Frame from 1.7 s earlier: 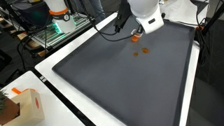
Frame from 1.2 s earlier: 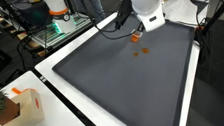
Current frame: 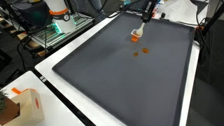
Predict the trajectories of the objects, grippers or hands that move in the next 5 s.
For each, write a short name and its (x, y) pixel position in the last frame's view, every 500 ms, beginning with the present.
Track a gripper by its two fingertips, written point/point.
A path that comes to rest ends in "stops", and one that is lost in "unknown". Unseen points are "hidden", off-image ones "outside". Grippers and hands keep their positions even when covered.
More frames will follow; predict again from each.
cream plastic spoon: (141, 28) (142, 29) (142, 29) (141, 31) (139, 37) (137, 43) (134, 48) (132, 50) (130, 51) (129, 52) (131, 51)
gripper: (144, 23)/(145, 21) (145, 22)/(146, 21) (145, 22)/(146, 21) (145, 23)/(146, 22) (145, 31)/(146, 30) (143, 37)/(144, 37) (139, 40)/(140, 41) (134, 43)/(135, 44) (134, 44)/(135, 45) (135, 44)/(136, 45) (137, 44)/(138, 44)

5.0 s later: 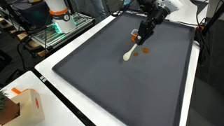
cream plastic spoon: (131, 51) (134, 47) (138, 42) (141, 36) (141, 34) (144, 27) (143, 23) (141, 25) (140, 28) (140, 30) (140, 31)
gripper: (137, 44)/(138, 44) (139, 40)/(140, 40) (144, 34)/(145, 33) (146, 29)/(147, 28) (145, 26)/(146, 25) (148, 23)/(148, 22) (148, 17)/(148, 15) (143, 19)/(143, 18) (144, 23)/(144, 21) (142, 24)/(142, 23) (142, 26)/(142, 25)

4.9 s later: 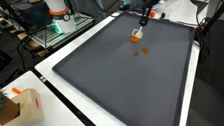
gripper: (142, 26)/(143, 25) (141, 26)/(141, 25) (140, 28)/(141, 26) (139, 29)/(140, 27) (139, 30)/(140, 28) (139, 32)/(140, 30) (138, 34)/(139, 32) (138, 33)/(139, 31) (137, 31)/(138, 29) stops

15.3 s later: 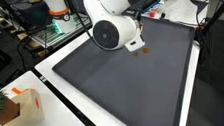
cream plastic spoon: (141, 26) hidden hidden hidden (130, 19) (125, 26) (124, 27) (125, 26) (129, 25) (132, 24) (136, 28)
gripper: (137, 27)/(138, 25) (137, 18)/(138, 16) (137, 11)/(137, 8) (133, 7)/(134, 4) (128, 15)/(129, 13) (125, 20)/(126, 18) (125, 20)/(126, 19) (127, 20)/(128, 18) (131, 16)/(132, 15) (137, 14)/(138, 13) (142, 17)/(142, 18)

